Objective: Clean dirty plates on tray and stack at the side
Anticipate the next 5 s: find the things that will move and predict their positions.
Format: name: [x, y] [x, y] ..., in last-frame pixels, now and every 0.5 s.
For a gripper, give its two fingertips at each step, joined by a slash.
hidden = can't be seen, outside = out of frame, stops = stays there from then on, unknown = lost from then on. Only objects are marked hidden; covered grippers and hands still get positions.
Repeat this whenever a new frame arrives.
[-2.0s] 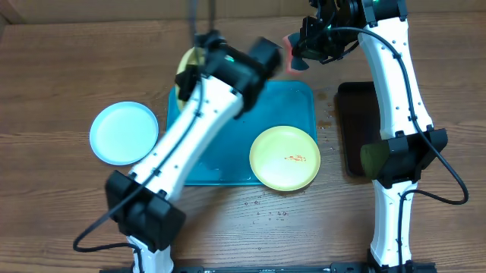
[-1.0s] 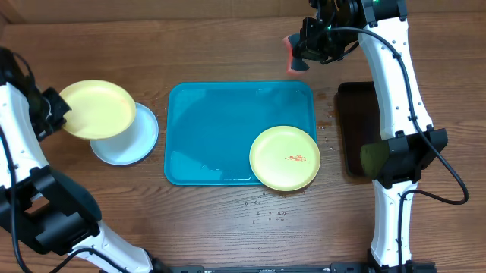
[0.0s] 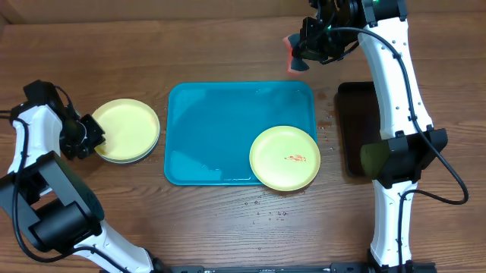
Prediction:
yellow plate: [285, 158] [285, 158] [285, 158] [283, 156] [282, 154] [269, 141] [250, 123] stops
red and dark green sponge: [295, 53] [295, 53] [297, 53] [297, 53] [298, 53] [288, 64] [270, 93] [267, 119] [256, 125] [245, 131] [244, 127]
robot's left gripper: [97, 150]/[105, 144] [89, 120]/[101, 114] [173, 100]/[187, 97] [244, 135]/[259, 136] [258, 150]/[259, 150] [230, 130]/[230, 130] [218, 123]/[218, 123] [216, 124]/[216, 124] [221, 124]/[221, 124] stops
robot's right gripper: [295, 54]/[295, 54] [295, 54]/[295, 54] [297, 54]/[297, 54] [298, 57]/[298, 57] [299, 57]/[299, 57] [290, 61]/[290, 61] [265, 97]/[265, 97] [268, 116]/[268, 116] [244, 122]/[244, 122] [246, 129]/[246, 129] [274, 114]/[274, 114]

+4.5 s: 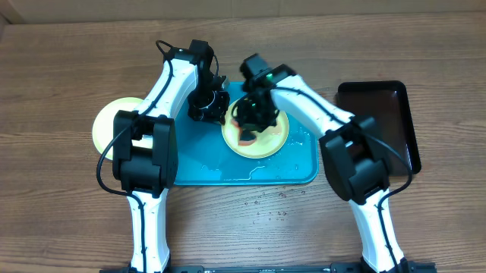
yellow plate: [255, 127] [253, 124] [251, 121] [248, 119] [246, 118] [246, 117] [246, 116] [248, 118] [248, 120] stops
red and dark green sponge: [245, 131] [244, 127] [242, 122] [255, 119] [268, 117] [249, 125] [238, 130] [243, 130] [251, 130] [260, 130] [263, 126]
robot's left gripper: [223, 123]/[223, 123] [221, 122]/[221, 122] [218, 121]/[218, 121] [213, 121]/[213, 121] [212, 121]/[212, 121] [212, 121]/[212, 121] [210, 115]/[215, 115] [219, 119]/[219, 119] stops
robot's right gripper: [246, 129]/[246, 129] [274, 114]/[274, 114] [239, 121]/[239, 121] [260, 133]/[260, 133] [270, 112]/[270, 112] [242, 118]/[242, 118] [239, 128]/[239, 128] [240, 127]/[240, 127] [268, 108]/[268, 108] [264, 128]/[264, 128] [237, 117]/[238, 117]

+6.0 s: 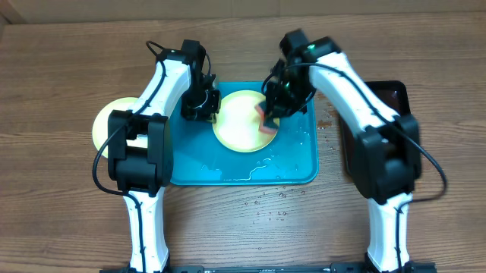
yellow plate: [245, 121] [222, 108] [204, 93] [207, 74] [209, 72] [202, 90] [153, 98] [118, 113] [122, 127] [126, 129] [126, 129]
red and dark green sponge: [267, 118] [293, 95] [315, 77] [315, 78] [315, 78] [315, 78] [315, 78] [315, 78] [315, 78] [330, 85] [388, 99]
robot's left gripper: [214, 122]/[214, 121] [188, 95]/[188, 95] [179, 82]/[179, 82] [195, 68]/[195, 68] [196, 65]/[196, 65] [181, 88]/[181, 88] [115, 99]/[115, 99] [75, 125]/[75, 124] [87, 146]/[94, 141] [84, 117]/[97, 109] [152, 88]/[169, 85]
robot's right gripper: [268, 115]/[268, 115] [309, 78]/[309, 78] [315, 78]/[315, 78] [315, 78]/[315, 78] [315, 78]/[315, 78] [315, 78]/[315, 78] [315, 78]/[315, 79] [315, 78]/[315, 79] [315, 78]/[316, 79] [330, 88]/[330, 88] [393, 90]/[393, 90]

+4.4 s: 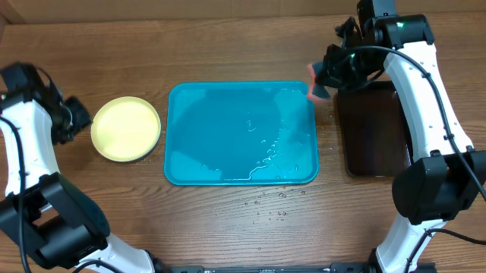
red and dark green sponge: [319, 82] [377, 96] [383, 126] [379, 135] [377, 133] stops
robot's left gripper: [79, 129]/[91, 120] [142, 91]/[157, 87] [170, 81]/[189, 79] [168, 81]/[191, 79] [162, 81]/[198, 79] stops
robot's right gripper: [320, 83]/[320, 83] [390, 93]/[390, 93] [383, 121]/[383, 121] [370, 130]/[385, 130] [370, 95]/[410, 97] [377, 74]/[422, 77] [382, 81]/[430, 80] [387, 50]/[438, 45] [369, 82]/[419, 70] [344, 147]/[387, 134] [344, 155]/[386, 145]

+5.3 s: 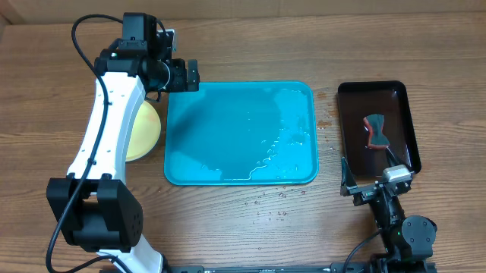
robot's left gripper: [162, 81]/[198, 79] [162, 81]/[198, 79] [162, 82]/[198, 79] [151, 70]/[189, 68] [123, 65]/[171, 70] [122, 117]/[170, 121] [121, 146]/[168, 146] [127, 158]/[170, 157] [130, 161]/[172, 160] stops

